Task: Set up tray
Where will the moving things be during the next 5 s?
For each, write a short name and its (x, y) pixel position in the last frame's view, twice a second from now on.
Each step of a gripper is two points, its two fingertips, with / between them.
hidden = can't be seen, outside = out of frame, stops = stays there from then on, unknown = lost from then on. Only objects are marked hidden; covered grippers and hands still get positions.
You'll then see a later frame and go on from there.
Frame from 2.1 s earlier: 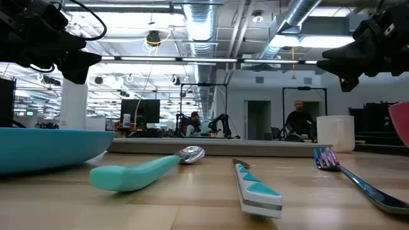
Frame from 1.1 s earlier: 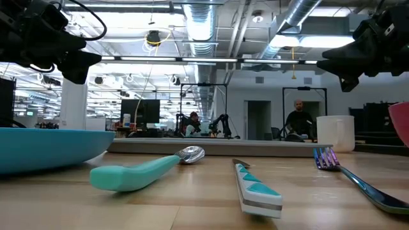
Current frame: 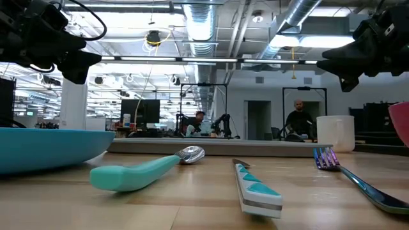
robot's left gripper: (100, 60)/(85, 48) (99, 60)/(85, 48) (100, 60)/(85, 48) (99, 60)/(85, 48) (100, 60)/(85, 48) (100, 60)/(85, 48) (100, 60)/(85, 48) (97, 61)/(83, 45) (111, 82)/(113, 73) (111, 85)/(111, 73) (111, 85)/(111, 73)
robot's right gripper: (322, 57)/(317, 65) (322, 57)/(317, 65) (320, 40)/(316, 51) (326, 12)/(321, 25) (309, 30)/(308, 41) (298, 58)/(305, 61) (273, 85)/(281, 88) (298, 85)/(307, 87) (310, 85)/(321, 86) (328, 106)/(339, 104) (336, 123)/(348, 121)

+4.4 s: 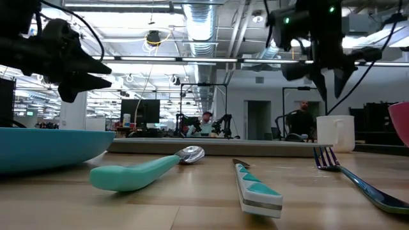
white mug: (336, 134) (336, 134) (336, 134) (336, 134) (325, 125) (311, 115) (294, 119) (276, 126) (265, 130) stops
robot's left gripper: (111, 85)/(111, 74) (111, 85)/(111, 73) (111, 86)/(111, 74) (111, 86)/(111, 74) (111, 86)/(111, 74) (111, 86)/(111, 74) (111, 86)/(111, 74) (111, 86)/(111, 74) (111, 86)/(111, 74) (111, 86)/(111, 74) (95, 90)/(89, 77)
robot's right gripper: (326, 102)/(337, 100) (336, 122)/(348, 120) (332, 124)/(344, 122) (331, 133)/(342, 131) (338, 131)/(341, 131) (321, 117)/(325, 116) (278, 105)/(282, 105) (271, 128)/(275, 128) (270, 133)/(274, 133) (265, 120)/(274, 119) (236, 76)/(249, 76)

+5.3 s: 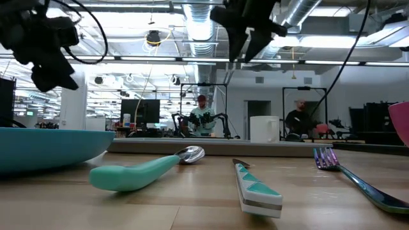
blue plate: (32, 150) (32, 150) (32, 150) (31, 150) (34, 146) (89, 122) (183, 103) (228, 121) (247, 126) (248, 130) (254, 136)
robot's left gripper: (75, 91)/(71, 78) (31, 124)/(22, 117) (4, 134)/outside outside outside (66, 100)/(66, 100) (147, 109)/(147, 109) (191, 120)/(191, 120) (201, 127)/(201, 127) (200, 127)/(200, 127) (204, 141)/(205, 141)
robot's right gripper: (230, 63)/(243, 64) (239, 54)/(245, 59) (259, 46)/(264, 53) (262, 40)/(266, 47) (261, 43)/(265, 49) (266, 49)/(269, 53) (267, 43)/(270, 48) (274, 21)/(276, 28) (278, 22)/(280, 29) (279, 23)/(281, 30) (275, 21)/(277, 28)

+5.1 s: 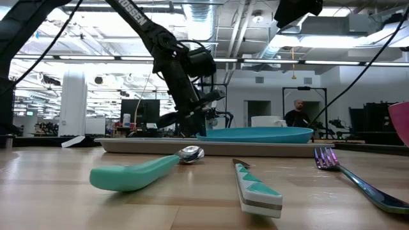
pink bowl: (405, 125) (405, 125) (405, 125) (405, 125) (405, 125) (405, 125) (405, 125) (405, 125) (403, 126) (401, 127) (393, 112)
robot's left gripper: (204, 141)/(204, 141) (203, 142)/(206, 141) (212, 101)/(217, 98) (209, 46)/(212, 41) outside (128, 24)/(126, 15) (124, 29)/(122, 20) stops
robot's right gripper: (275, 21)/(277, 28) (275, 21)/(277, 28) (289, 31)/(291, 36) (336, 36)/(339, 41) (396, 15)/(400, 22) (401, 40)/outside (396, 86)/outside (404, 106)/outside (408, 108)/outside outside (386, 98)/(386, 98)

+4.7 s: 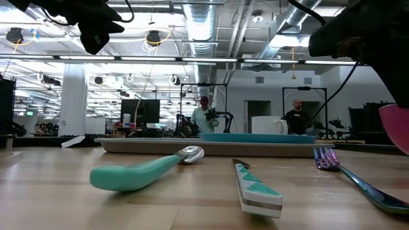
pink bowl: (401, 127) (387, 102) (327, 98) (279, 103) (263, 115) (258, 119) (252, 125) stops
robot's left gripper: (124, 29)/(121, 21) (124, 28)/(122, 20) (126, 27)/(124, 19) (128, 30)/(127, 22) (132, 28)/(132, 20) (133, 29)/(133, 21) (133, 29)/(133, 21) (133, 29)/(133, 21) (135, 36)/(136, 29) (138, 49)/(141, 42) (137, 53)/(140, 46)
robot's right gripper: outside (362, 80)/(362, 80) (285, 70)/(285, 70) (259, 78)/(259, 78) (246, 97)/(246, 97) (240, 102)/(240, 102) (239, 101)/(242, 102) (221, 43)/(223, 46) outside/(270, 4) outside outside

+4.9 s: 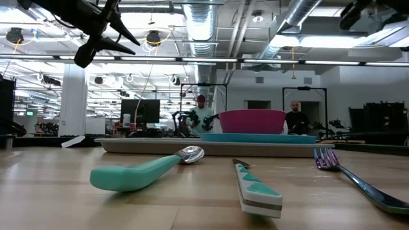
black napkin with white tag: (86, 142) (86, 142) (86, 142) (86, 142) (86, 142) (86, 142) (86, 142) (87, 141) (87, 141) (87, 141) (109, 130)
robot's left gripper: (137, 53)/(141, 46) (136, 54)/(140, 47) (134, 57)/(138, 51) (118, 76)/(123, 71) (87, 111)/(90, 111) (76, 122)/(81, 124) (75, 134)/(80, 139) (80, 143)/(85, 148) (81, 147)/(82, 149) (82, 146)/(82, 146) (119, 118)/(119, 118)
robot's right gripper: outside outside (333, 28)/(330, 32) (328, 50)/(328, 50) stops

